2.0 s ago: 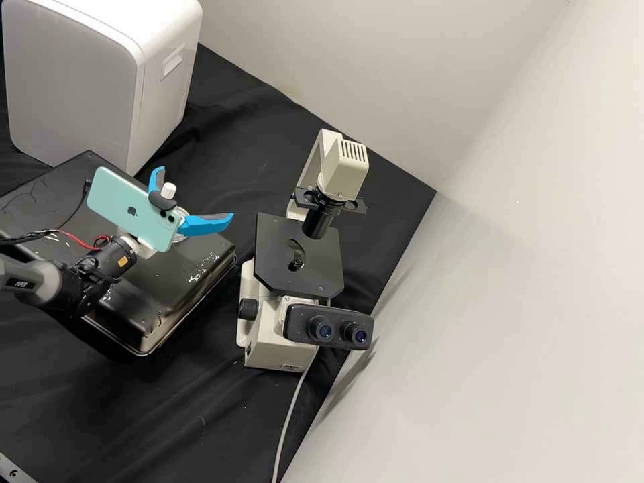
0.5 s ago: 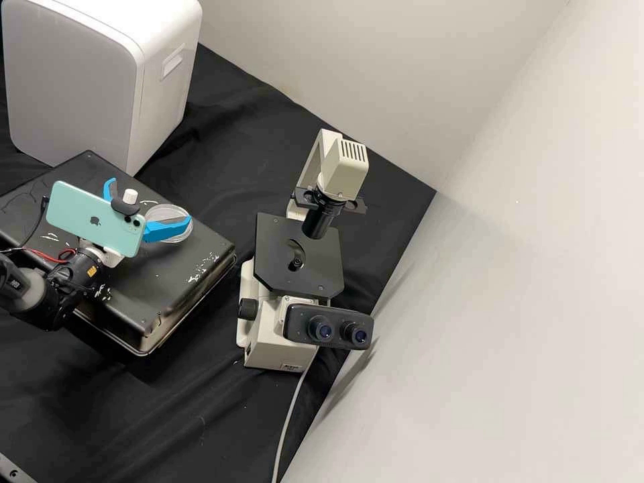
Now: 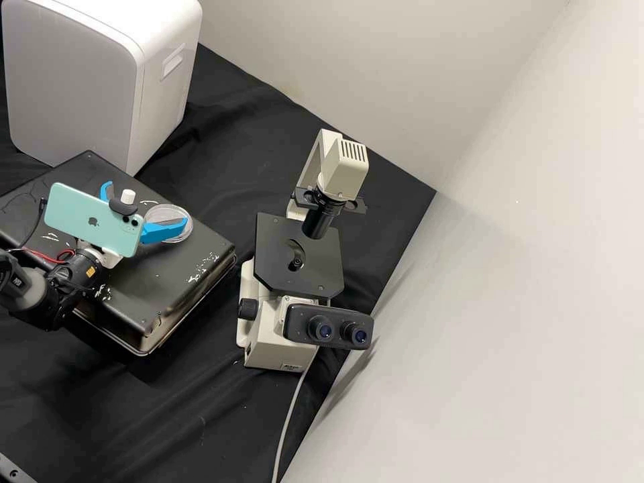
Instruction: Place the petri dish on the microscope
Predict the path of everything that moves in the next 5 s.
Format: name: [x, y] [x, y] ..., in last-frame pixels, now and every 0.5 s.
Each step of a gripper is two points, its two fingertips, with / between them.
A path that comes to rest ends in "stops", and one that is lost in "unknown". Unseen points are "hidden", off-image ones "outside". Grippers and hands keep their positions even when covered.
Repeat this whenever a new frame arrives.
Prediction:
gripper with blue fingers: [112, 182]/[187, 218] [109, 182]/[185, 218] [109, 182]/[185, 218] [121, 186]/[194, 220] [124, 186]/[195, 221] [125, 186]/[195, 221] [138, 189]/[195, 218] [148, 192]/[191, 215] [150, 192]/[189, 214] [148, 191]/[191, 215] [143, 190]/[195, 219]

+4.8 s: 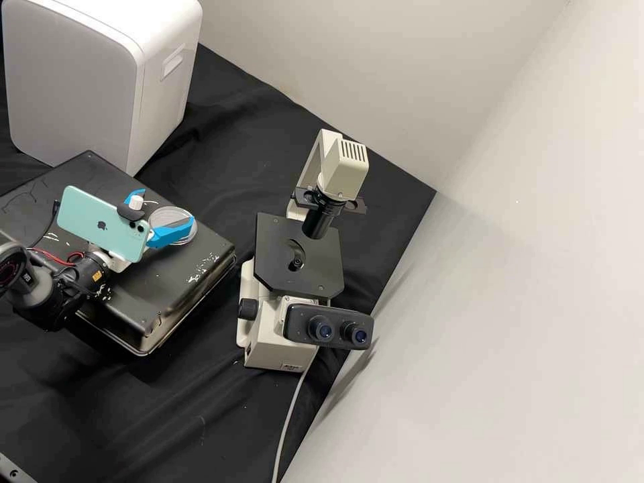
gripper with blue fingers: [145, 190]/[193, 216] [138, 189]/[201, 224] [151, 197]/[217, 238] [153, 195]/[219, 238] [154, 194]/[220, 238] [160, 195]/[218, 235] [166, 196]/[216, 231] [168, 196]/[215, 229] [168, 196]/[215, 229] [159, 194]/[209, 227] [150, 193]/[203, 225]

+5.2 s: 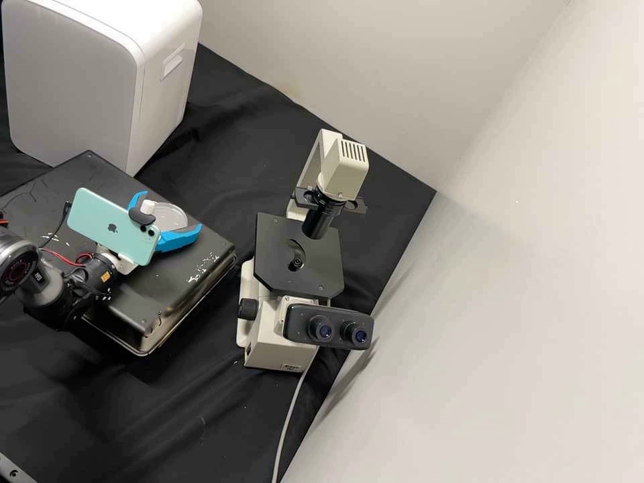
clear petri dish: [164, 222] [163, 222] [163, 222] [166, 222] [167, 222] [169, 223] [170, 223] [170, 223] [175, 221] [184, 215] [193, 209]
gripper with blue fingers: [147, 192]/[200, 224] [141, 191]/[204, 229] [142, 192]/[208, 233] [146, 190]/[211, 233] [146, 190]/[211, 232] [150, 191]/[211, 229] [155, 192]/[208, 225] [156, 192]/[208, 225] [161, 189]/[213, 223] [171, 182]/[223, 219] [180, 176]/[232, 214]

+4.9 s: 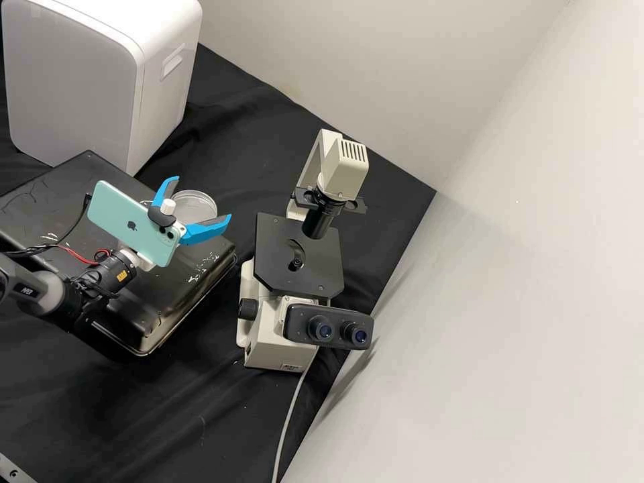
clear petri dish: [192, 210] [202, 204] [212, 205] [226, 212] [239, 217] [252, 224] [262, 230] [272, 234] [284, 238] [294, 242] [304, 246]
gripper with blue fingers: [179, 177]/[230, 214] [188, 171]/[240, 210] [200, 173]/[250, 210] [216, 180]/[263, 217] [230, 185]/[276, 224] [245, 192]/[288, 231] [255, 199]/[297, 237] [266, 204]/[307, 242] [278, 208]/[318, 247] [289, 212]/[328, 251] [299, 215]/[337, 255]

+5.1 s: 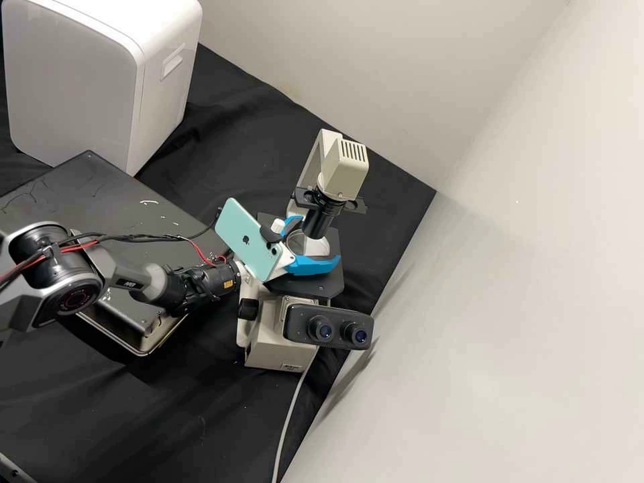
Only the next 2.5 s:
clear petri dish: [307, 248] [316, 253] [320, 253] [323, 253] stops
gripper with blue fingers: [302, 216]/[340, 257] [309, 221]/[348, 262] [311, 222]/[351, 262] [314, 223]/[355, 262] [312, 223]/[358, 267] [309, 223]/[361, 273]

